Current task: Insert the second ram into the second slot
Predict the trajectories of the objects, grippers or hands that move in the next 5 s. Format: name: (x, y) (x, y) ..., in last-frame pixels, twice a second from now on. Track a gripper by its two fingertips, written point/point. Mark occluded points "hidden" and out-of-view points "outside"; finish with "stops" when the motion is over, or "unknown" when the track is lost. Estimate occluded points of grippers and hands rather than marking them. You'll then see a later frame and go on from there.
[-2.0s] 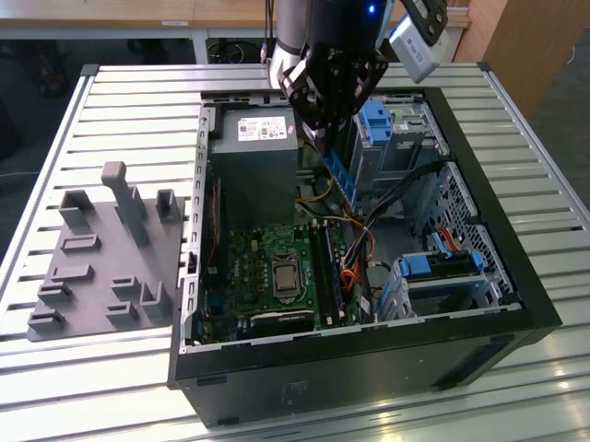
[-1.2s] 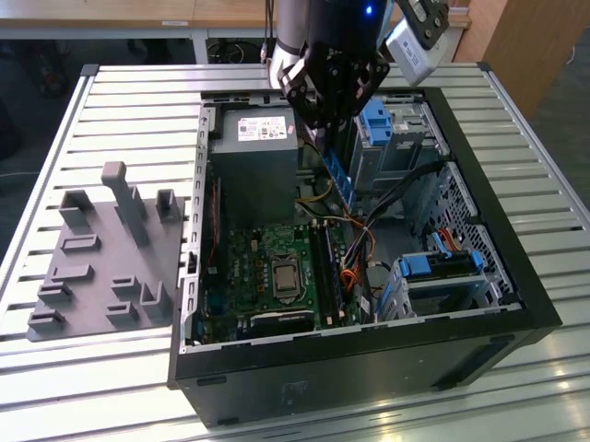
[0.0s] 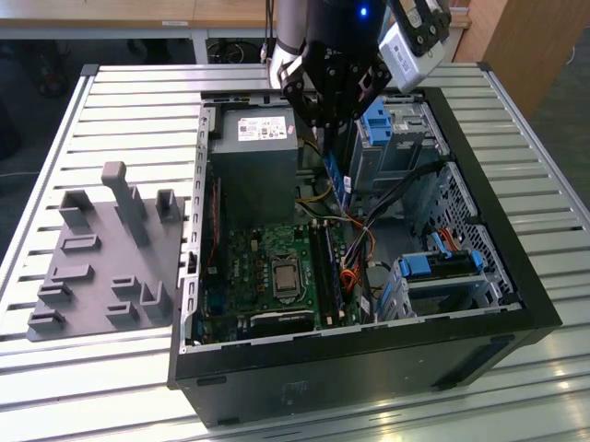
blue RAM stick: (328, 158) (328, 159) (328, 160) (328, 161) (328, 162) (328, 165) (327, 168) (327, 170) (327, 172) (327, 176) (326, 179)
black robot gripper: (323, 152)/(329, 150) (323, 152)/(329, 151) (323, 153)/(330, 152) (323, 154)/(330, 153) (323, 155)/(330, 154) (322, 158)/(330, 157) (322, 162)/(329, 161) (322, 164)/(329, 163) (322, 166)/(329, 165) (321, 169)/(329, 168) (321, 173)/(328, 172)

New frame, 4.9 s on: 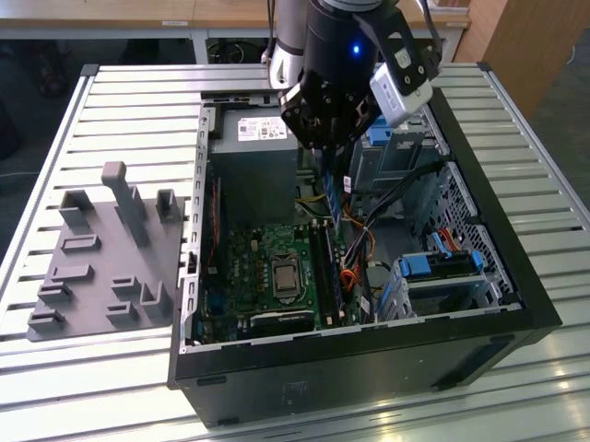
black robot gripper: (321, 172)/(328, 171) (321, 174)/(328, 174) (321, 177)/(328, 176) (320, 178)/(328, 177) (320, 179)/(327, 178) (320, 180)/(327, 179) stops

